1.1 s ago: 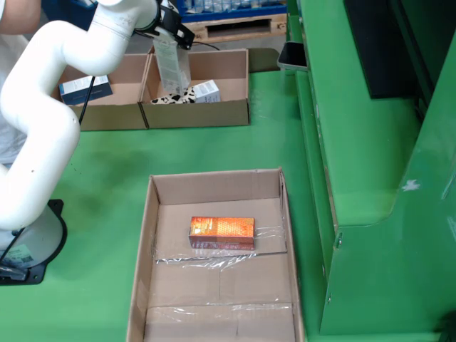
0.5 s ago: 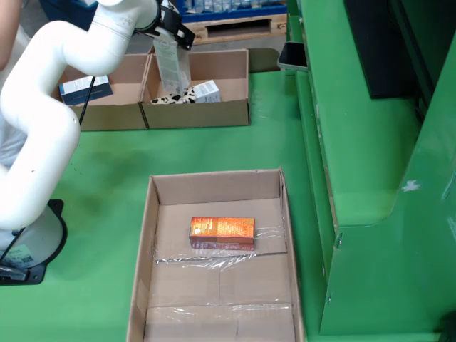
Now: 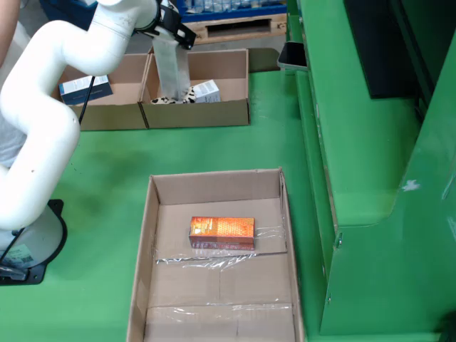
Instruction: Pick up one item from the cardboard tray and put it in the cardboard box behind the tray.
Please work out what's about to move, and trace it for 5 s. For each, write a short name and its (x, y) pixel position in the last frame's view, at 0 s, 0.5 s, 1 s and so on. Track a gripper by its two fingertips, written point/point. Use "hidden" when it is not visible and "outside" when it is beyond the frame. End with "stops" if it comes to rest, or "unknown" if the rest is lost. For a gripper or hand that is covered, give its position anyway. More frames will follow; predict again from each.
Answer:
robot's right gripper: (146, 31)/(188, 45) (139, 28)/(192, 45) (139, 28)/(192, 45) (139, 28)/(192, 45) (139, 28)/(192, 45) (140, 29)/(193, 45) outside/(199, 1) outside outside outside outside/(214, 9)

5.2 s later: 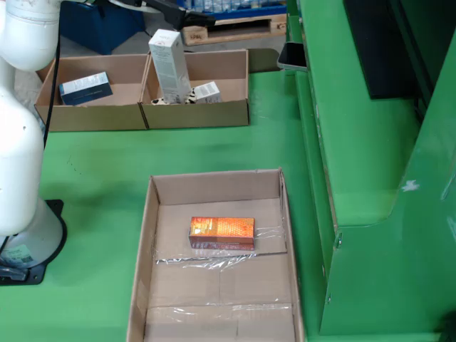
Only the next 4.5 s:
robot's right gripper: outside/(209, 19) outside/(177, 25) outside/(141, 35) (84, 17)/(126, 72) (79, 46)/(109, 107) (71, 68)/(99, 131) (75, 74)/(108, 140) (73, 97)/(105, 164) (68, 120)/(85, 197) (56, 144)/(51, 230)

